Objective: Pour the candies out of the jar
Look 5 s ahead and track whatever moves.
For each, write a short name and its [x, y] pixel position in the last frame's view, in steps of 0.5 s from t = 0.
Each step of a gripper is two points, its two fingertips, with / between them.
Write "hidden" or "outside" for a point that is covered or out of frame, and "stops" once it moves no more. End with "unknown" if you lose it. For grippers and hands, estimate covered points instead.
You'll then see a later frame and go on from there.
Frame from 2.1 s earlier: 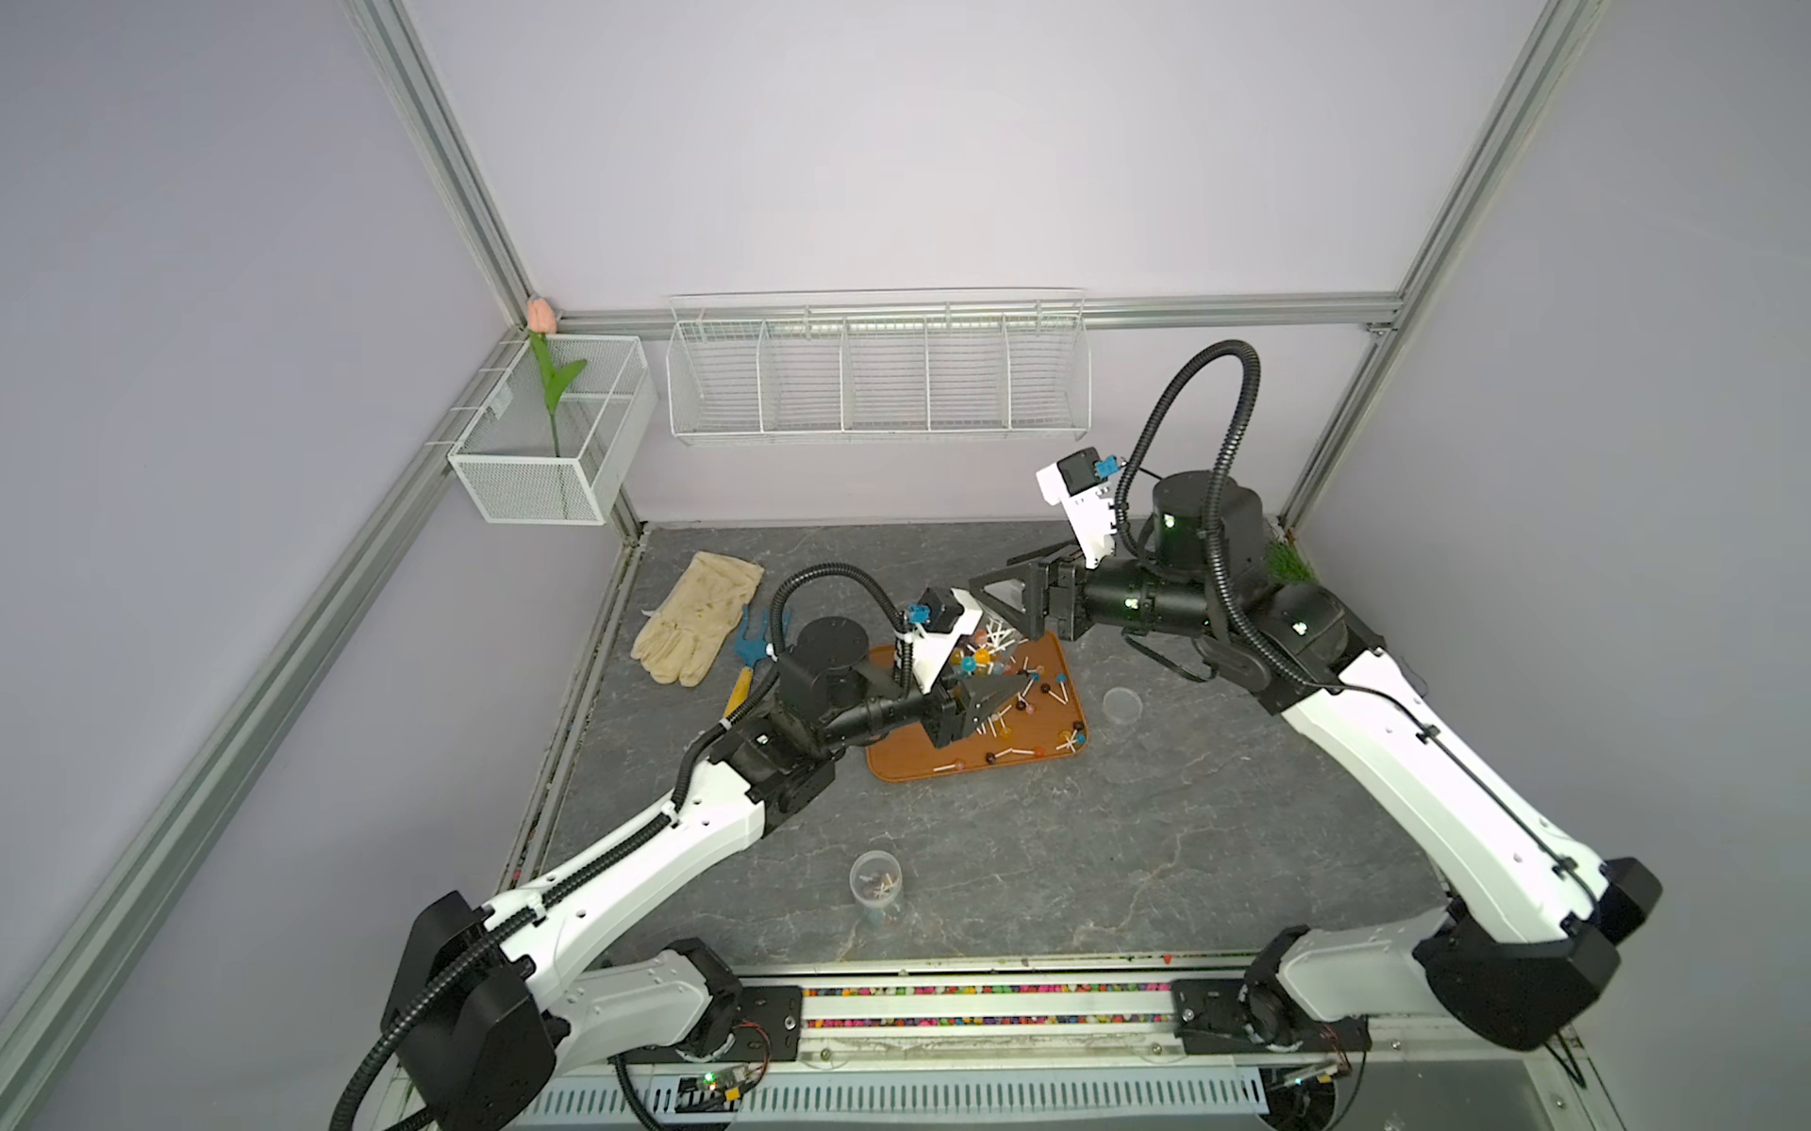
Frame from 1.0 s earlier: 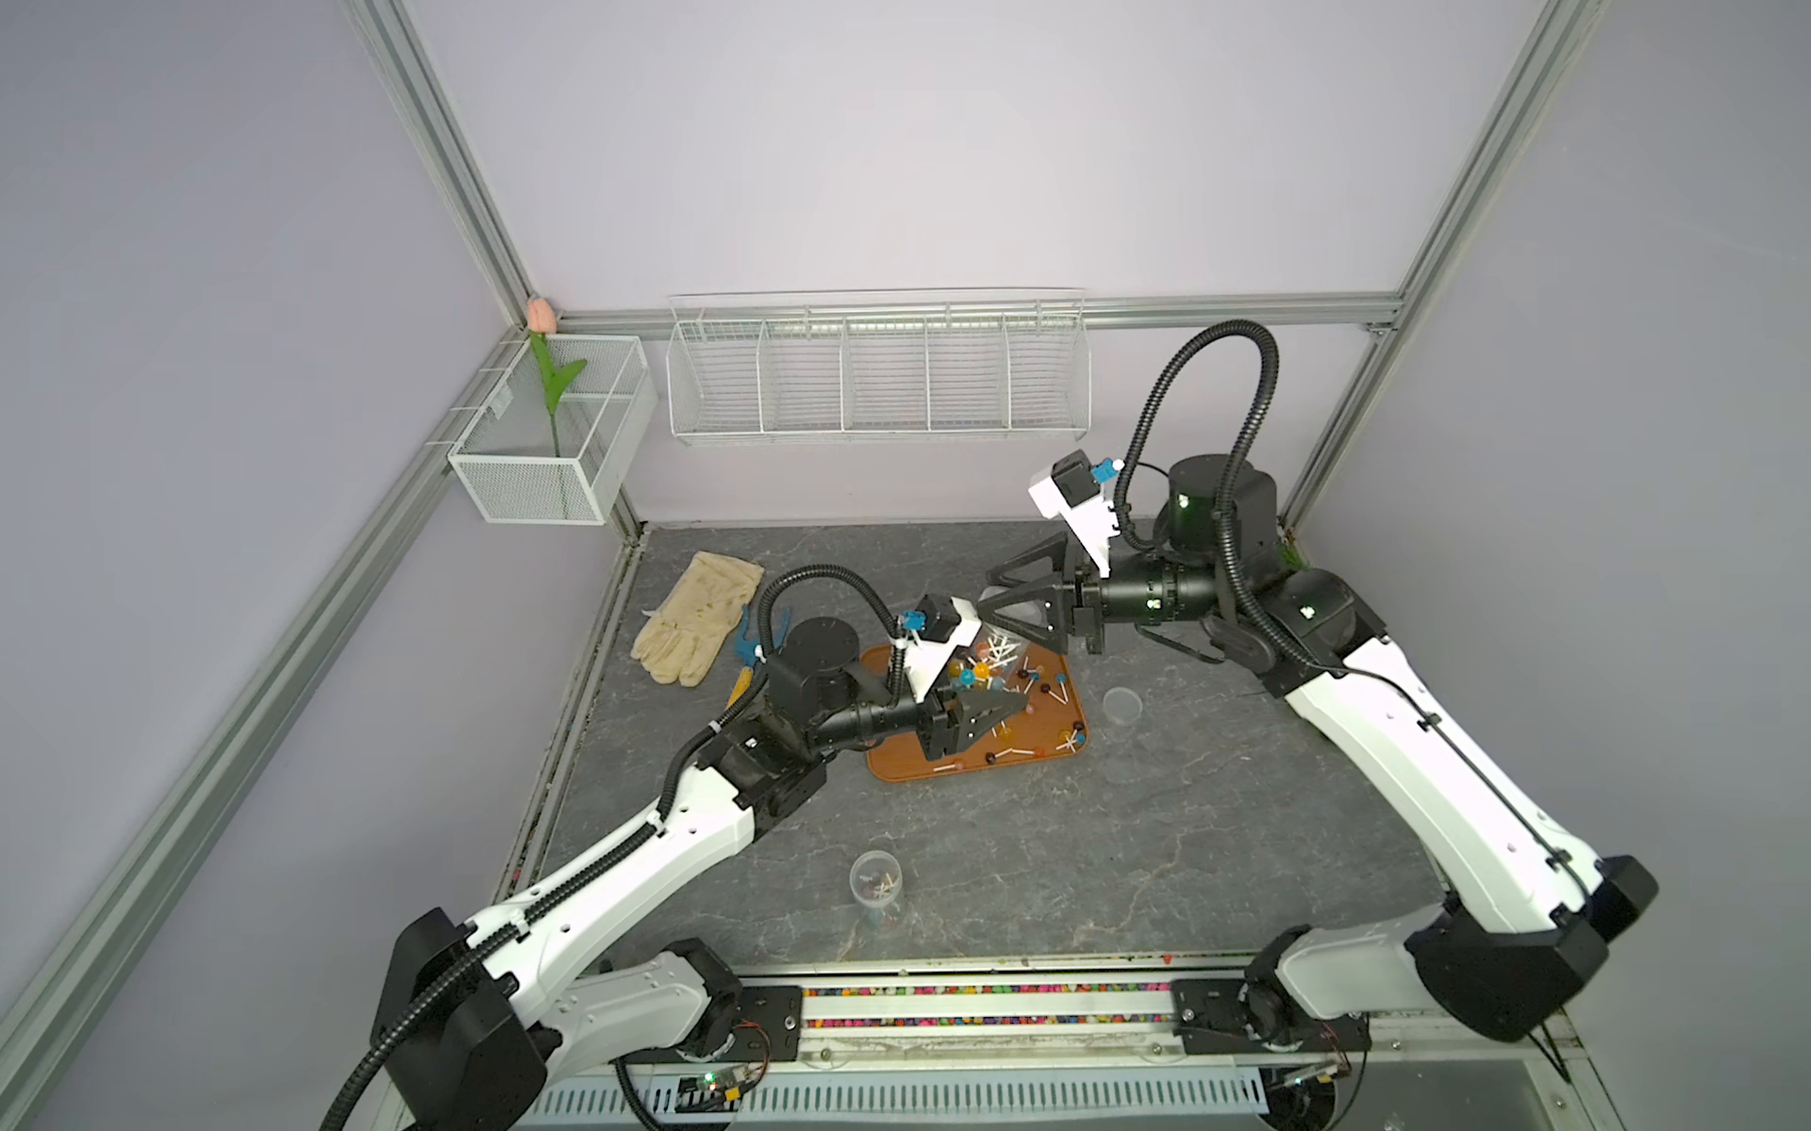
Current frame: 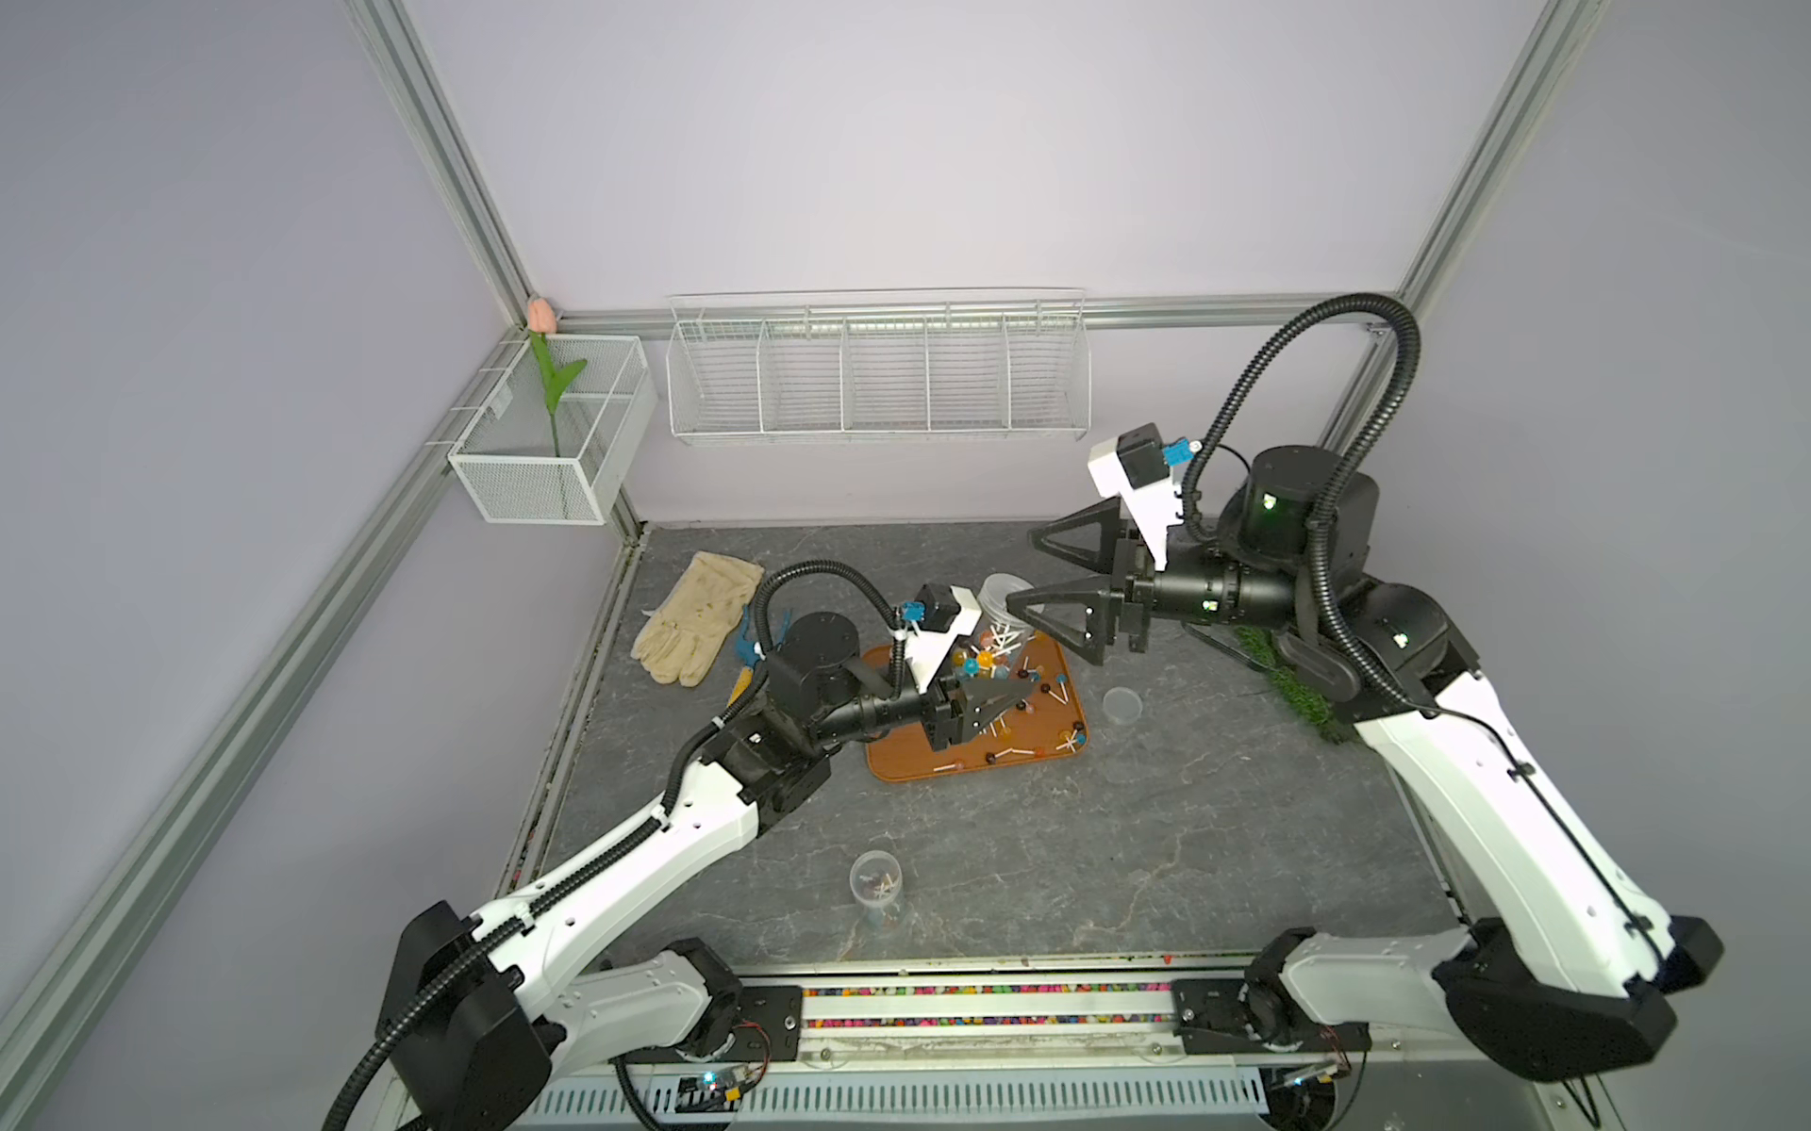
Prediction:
robot's right gripper: [1006, 602]/[1028, 540] [976, 585]/[1019, 556] [974, 583]/[998, 566] [975, 598]/[989, 570] [995, 636]/[988, 589] [996, 641]/[990, 595] [1005, 640]/[1006, 567] [989, 595]/[1023, 550] [977, 603]/[1007, 572] [978, 605]/[1000, 580] [988, 632]/[989, 585]

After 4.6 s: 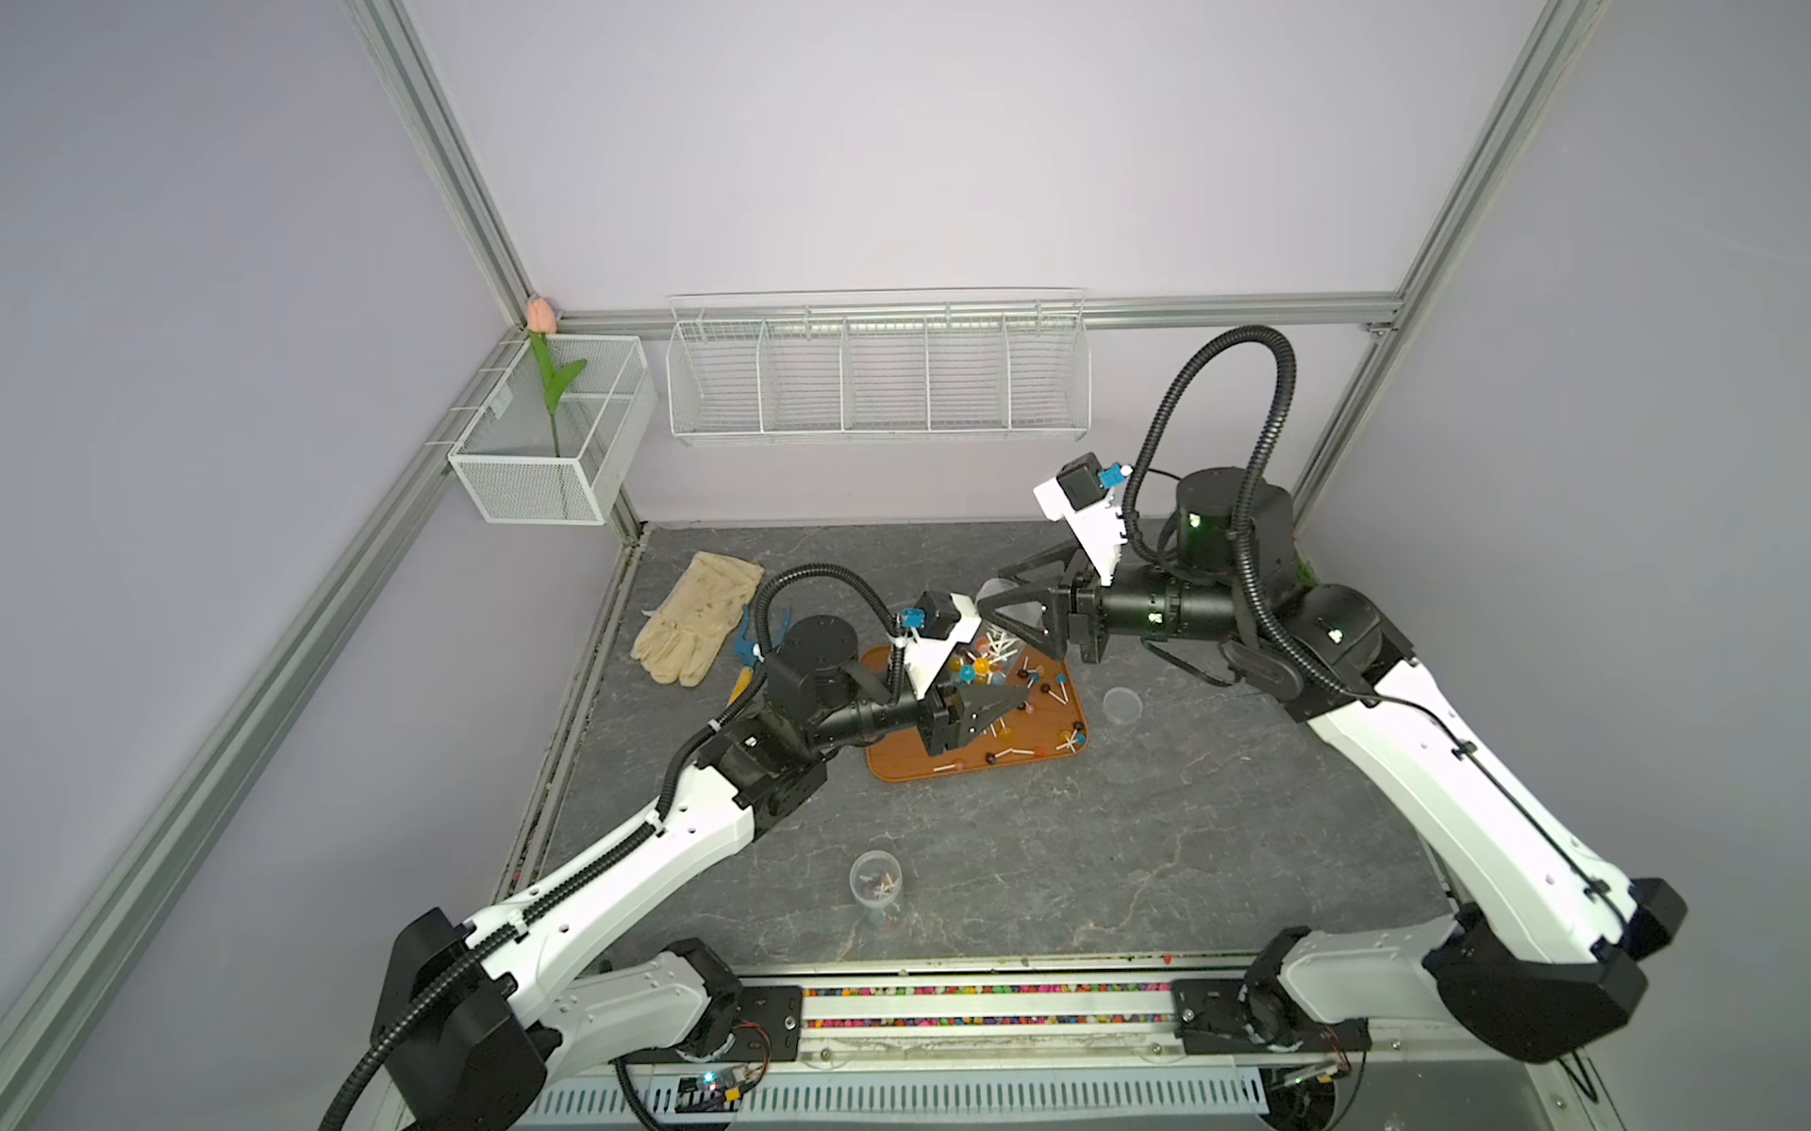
clear round jar lid: [1002, 602] [1007, 611] [1013, 607] [1010, 605] [1005, 602] [1001, 599] [999, 599] [996, 594] [998, 592] [1013, 576] [1027, 560]
robot's right gripper: [979, 608]/[998, 579] [989, 637]/[987, 590] [984, 677]/[979, 595] [998, 615]/[1027, 548] [976, 604]/[1015, 556] [971, 613]/[1007, 571] [972, 613]/[1001, 578] [976, 606]/[1001, 578] [976, 607]/[999, 580] [994, 585]/[1019, 559] [1006, 570]/[1030, 543]

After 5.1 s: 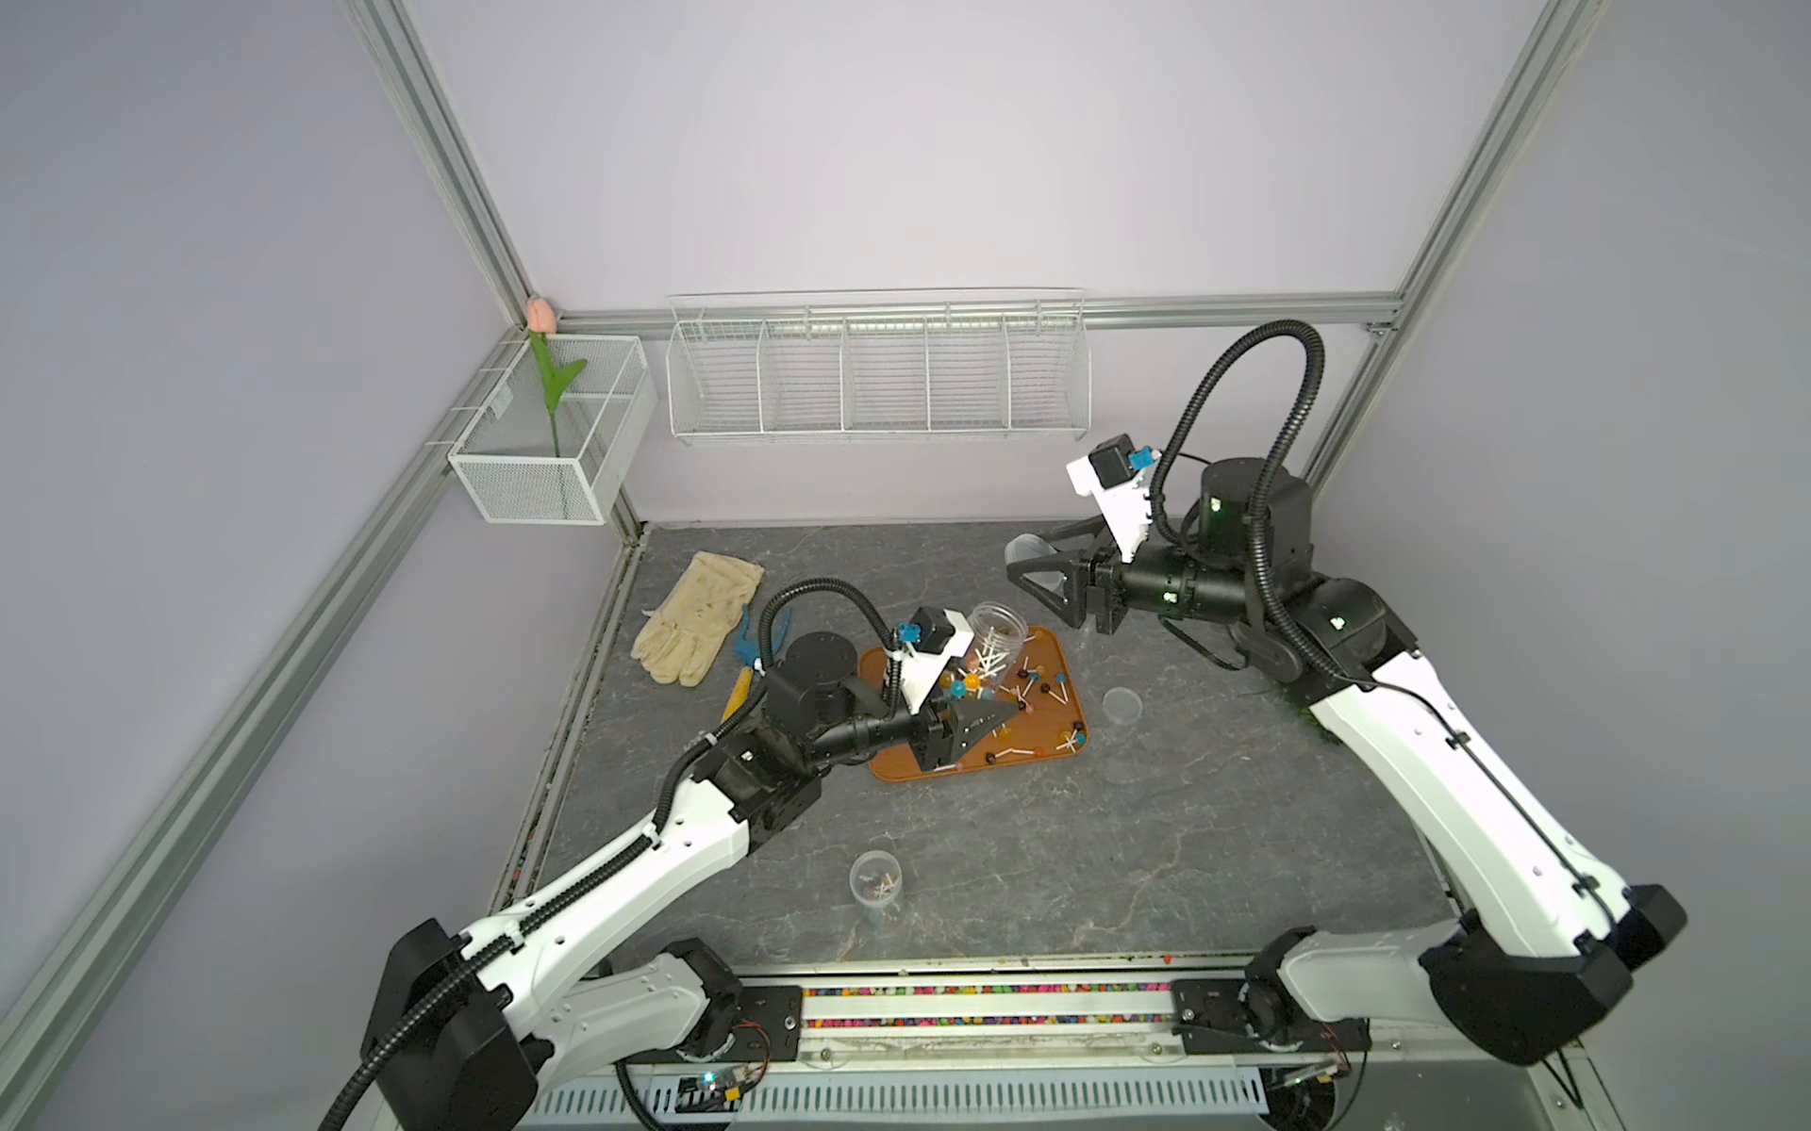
clear plastic candy jar: [982, 662] [979, 664] [976, 664] [973, 664] [969, 662] [958, 670] [947, 687] [944, 698] [937, 703] [928, 707] hidden
clear round jar lid: [1030, 557] [1085, 676] [1130, 753] stops
batch of colorful lollipops: [976, 673] [973, 676] [970, 676] [967, 675] [963, 673] [952, 682] [940, 700] [935, 709] [934, 713] hidden hidden
robot's left gripper: [989, 668]/[1012, 705] [986, 671]/[1008, 709] [983, 670]/[1006, 708] [977, 670]/[1001, 707] [976, 669]/[1001, 705] [959, 680]/[987, 711] [934, 719]/[964, 737] [916, 736]/[948, 752] [893, 743]/[925, 763] [872, 731]/[899, 758] [872, 727]/[889, 763]
robot's right gripper: [1009, 570]/[1034, 545] [1071, 681]/[1107, 671] [1109, 755]/[1149, 756] [1119, 751]/[1159, 757] [1116, 749]/[1173, 758] [1116, 694]/[1185, 705] [1108, 685]/[1169, 686] [1101, 686]/[1158, 683] [1099, 694]/[1155, 689] [1097, 705]/[1152, 700] [1097, 708]/[1152, 705]

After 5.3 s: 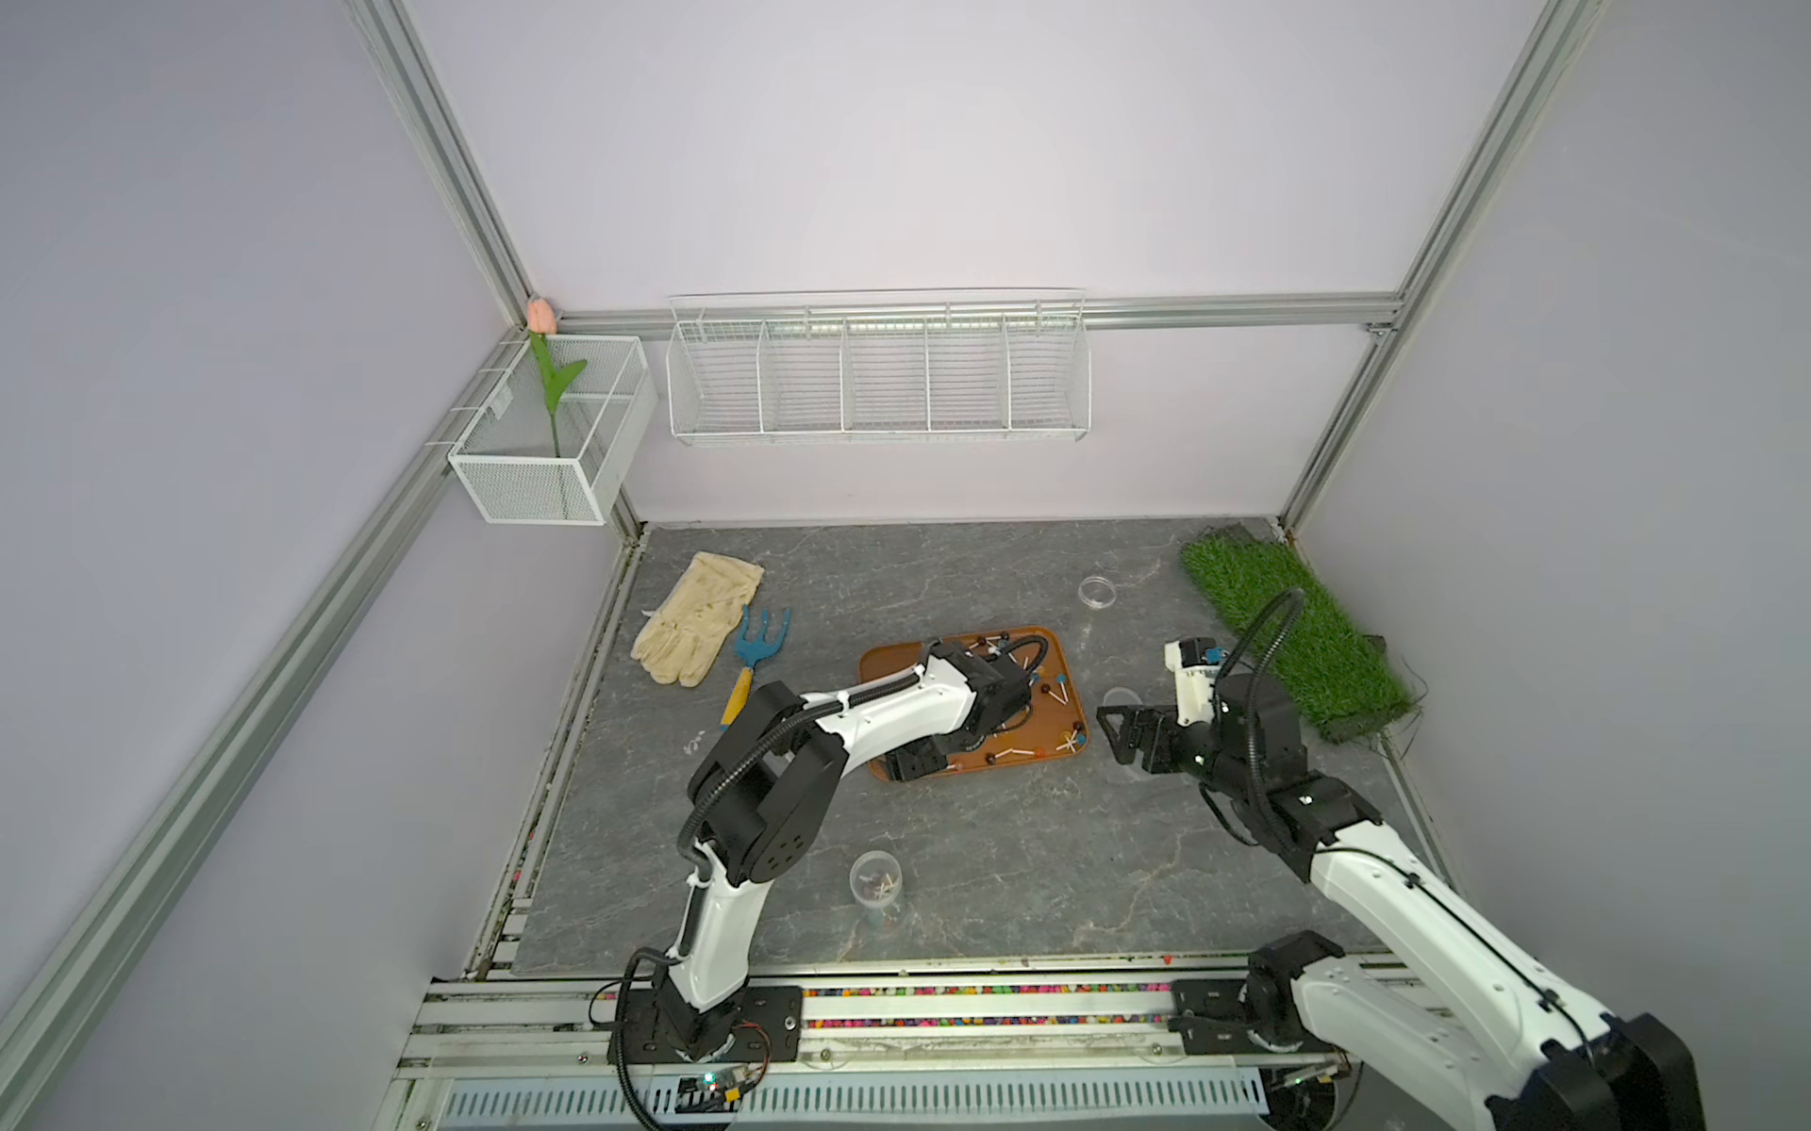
clear plastic candy jar: hidden hidden hidden hidden hidden hidden hidden [886, 673] [920, 645] [947, 639] [956, 645]
robot's left gripper: [873, 721]/[882, 760] [873, 713]/[878, 752] [868, 711]/[871, 751] [846, 697]/[853, 736] [846, 699]/[851, 739] [845, 711]/[850, 749] [840, 701]/[849, 739] [856, 686]/[878, 720] [895, 648]/[929, 680] [920, 628]/[953, 664] [930, 632]/[959, 669]
robot's right gripper: [1098, 711]/[1152, 711] [1104, 713]/[1157, 715] [1104, 712]/[1157, 715] [1104, 712]/[1157, 716] [1104, 712]/[1157, 716] [1104, 712]/[1157, 716] [1101, 715]/[1154, 721] [1101, 717]/[1153, 723] [1059, 656]/[1103, 654] [1002, 594]/[1024, 583] [987, 613]/[990, 611]

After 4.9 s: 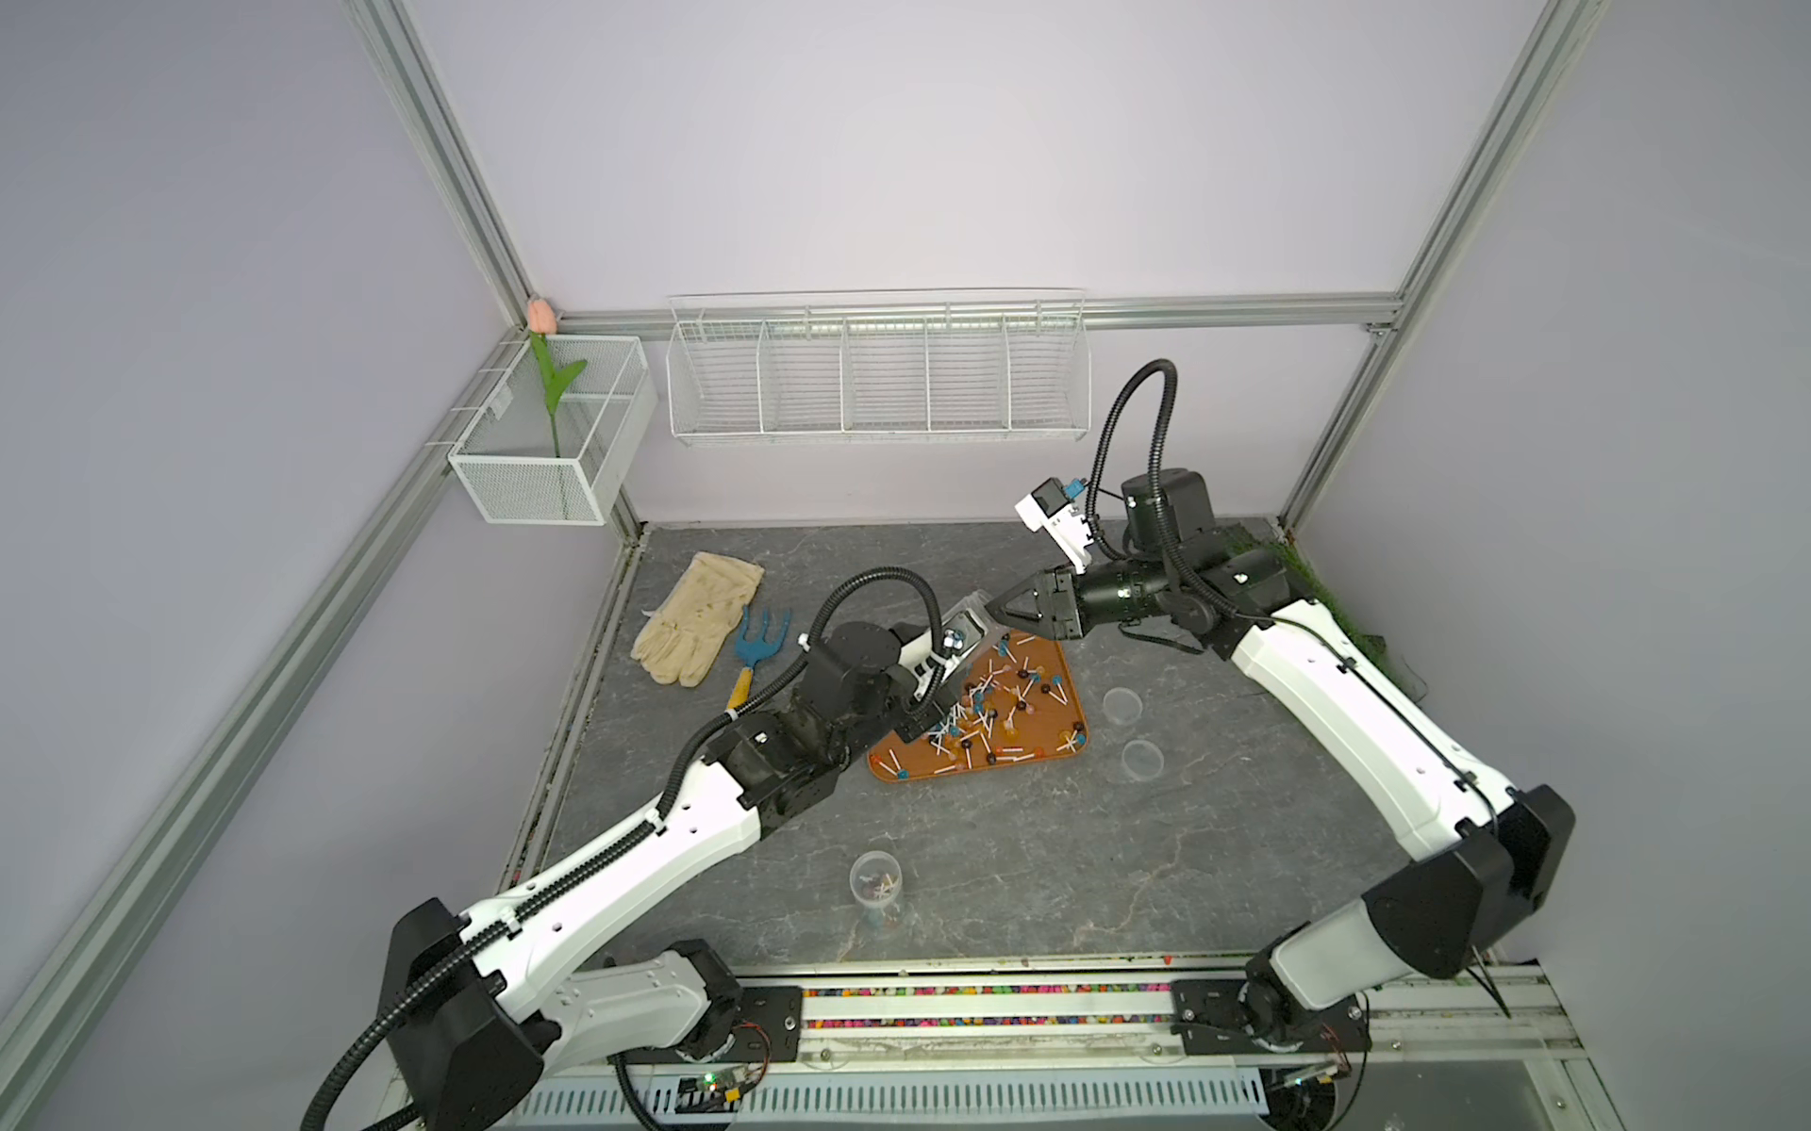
clear plastic candy jar: [956, 645] [956, 646] [956, 647] [965, 644] [1044, 633] [1106, 639] stops
robot's left gripper: [928, 630]/[958, 667] [929, 635]/[958, 673] [922, 629]/[959, 676] [911, 606]/[970, 670] [889, 602]/[957, 663] [884, 610]/[954, 667] [878, 621]/[948, 675] [871, 624]/[943, 677] [791, 634]/[868, 639] [763, 663]/[827, 633] [758, 667]/[820, 634]
robot's right gripper: [985, 614]/[993, 610] [987, 616]/[988, 614] [985, 616]/[987, 615] [985, 620]/[986, 619] [1070, 599]/[1073, 598] [1140, 632]/[1143, 632] [1144, 624]/[1148, 623] [1133, 616]/[1156, 612] [1039, 638]/[1079, 614] [880, 838]/[907, 779] [850, 909]/[869, 831]

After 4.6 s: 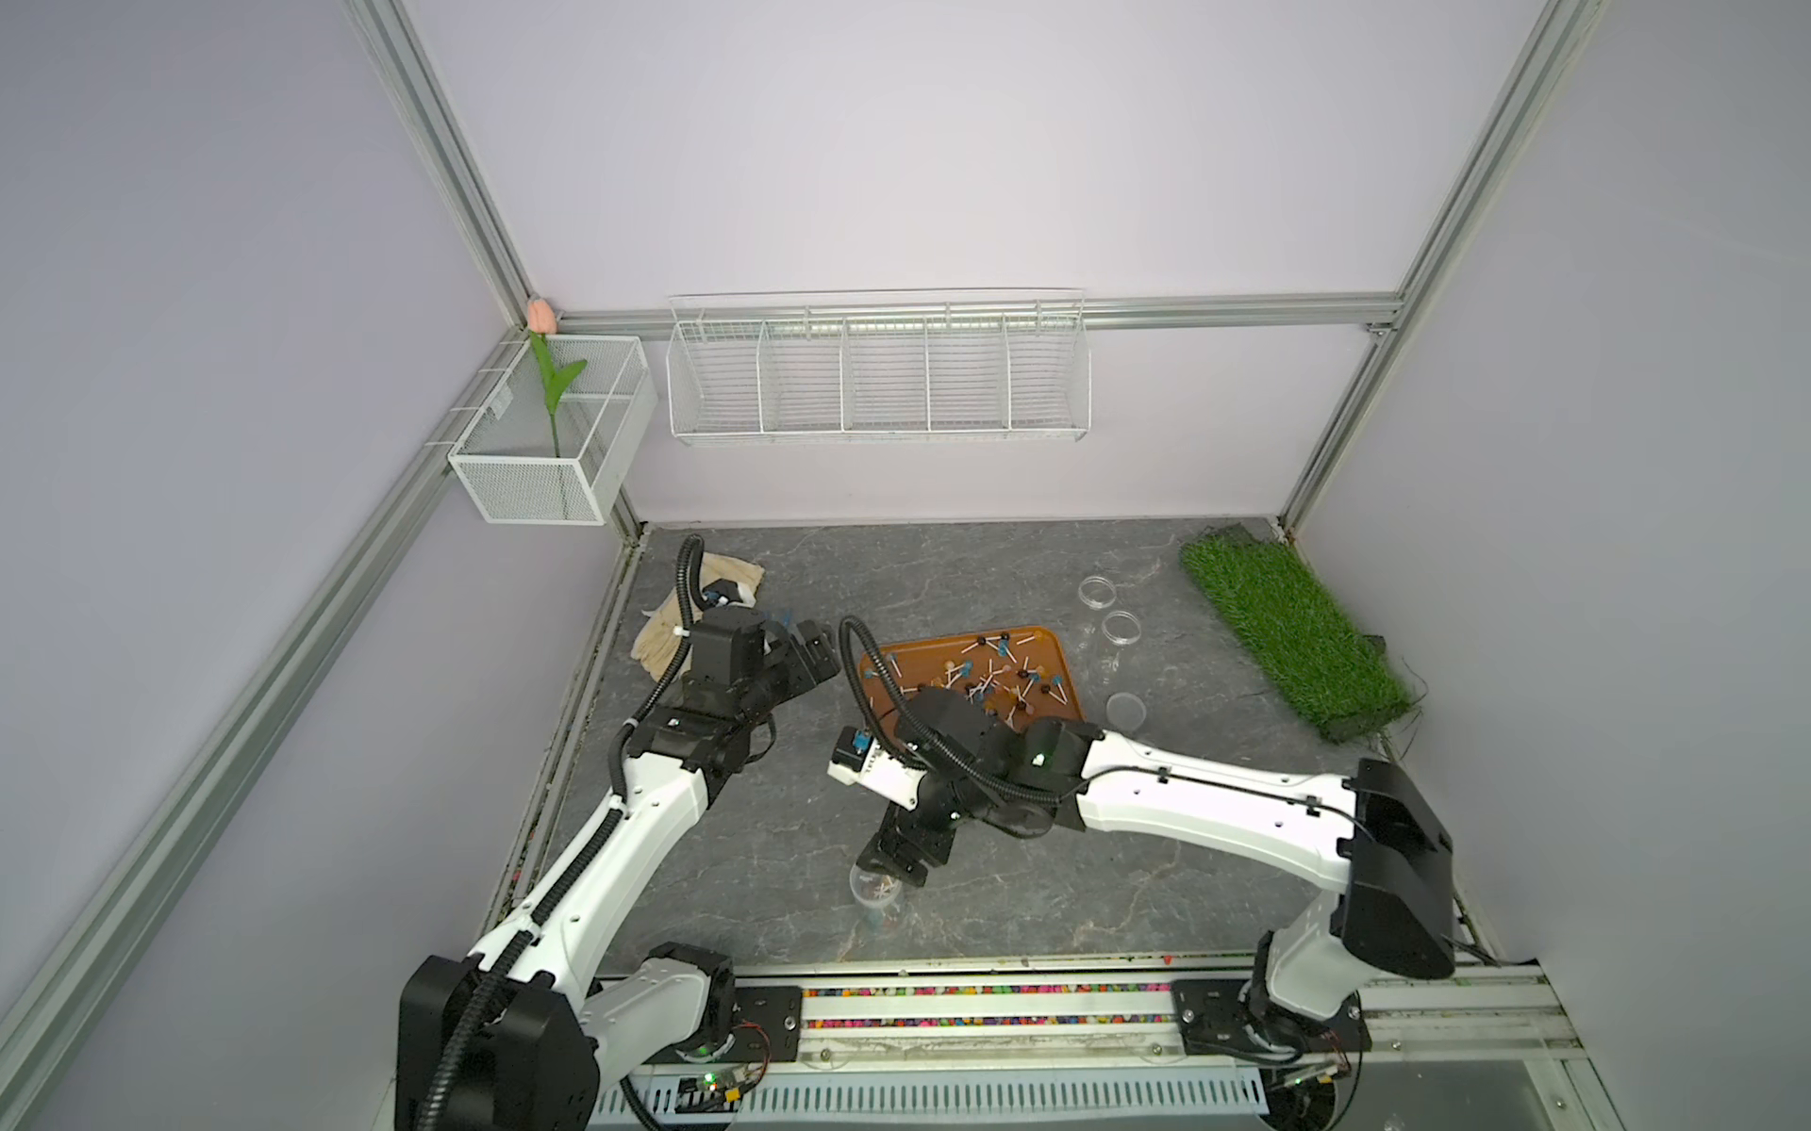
clear lidded jar of candies: [877, 879] [877, 879] [882, 877] [900, 850] [948, 722] [976, 644] [977, 654] [981, 656] [982, 656] [982, 648] [982, 636]
robot's left gripper: [765, 663]/[828, 633] [758, 669]/[819, 635] [758, 675]/[818, 641] [761, 671]/[821, 640] [831, 598]/[898, 624] [943, 628]/[981, 692] [978, 645]/[999, 698] [985, 659]/[1003, 706] [986, 661]/[1001, 699] [982, 646]/[1001, 683] [975, 637]/[997, 672]
robot's right gripper: [861, 865]/[887, 796] [854, 909]/[872, 834] [862, 898]/[878, 840] [873, 867]/[888, 822] [967, 609]/[992, 581] [981, 631]/[993, 608] [984, 641]/[992, 617] [987, 643]/[994, 619] [987, 644]/[994, 619] [1005, 629]/[1024, 586] [1007, 574]/[1045, 550]

